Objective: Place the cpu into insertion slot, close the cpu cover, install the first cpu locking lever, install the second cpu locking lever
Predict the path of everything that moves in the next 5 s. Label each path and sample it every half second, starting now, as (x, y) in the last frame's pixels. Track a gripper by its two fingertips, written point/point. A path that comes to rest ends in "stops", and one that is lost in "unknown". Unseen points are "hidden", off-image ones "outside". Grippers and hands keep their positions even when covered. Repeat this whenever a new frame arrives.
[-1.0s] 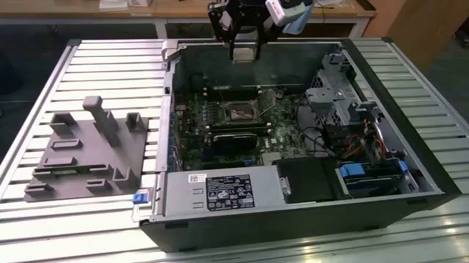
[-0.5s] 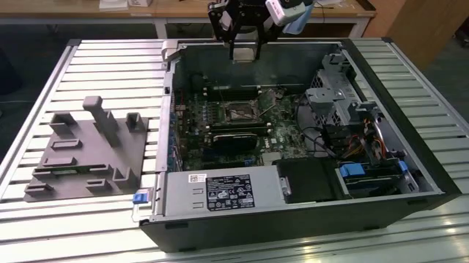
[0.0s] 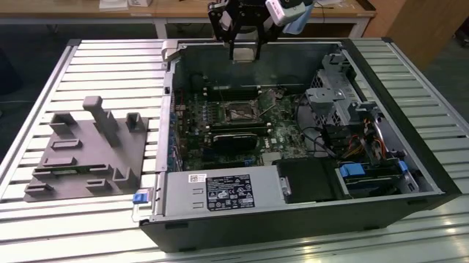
silver CPU chip: (243, 55) (243, 56) (243, 58) (243, 59) (243, 60) (243, 62) (242, 64) (242, 67) (242, 69) (242, 72) (242, 74)
gripper: (255, 63)/(233, 63) (254, 64)/(233, 64) (254, 66)/(233, 66) (254, 67)/(233, 67) (254, 69)/(233, 69) (254, 70)/(233, 70) (253, 71)/(233, 71) (253, 73)/(233, 74) (252, 76)/(232, 77) (252, 79)/(232, 79) (252, 81)/(232, 81)

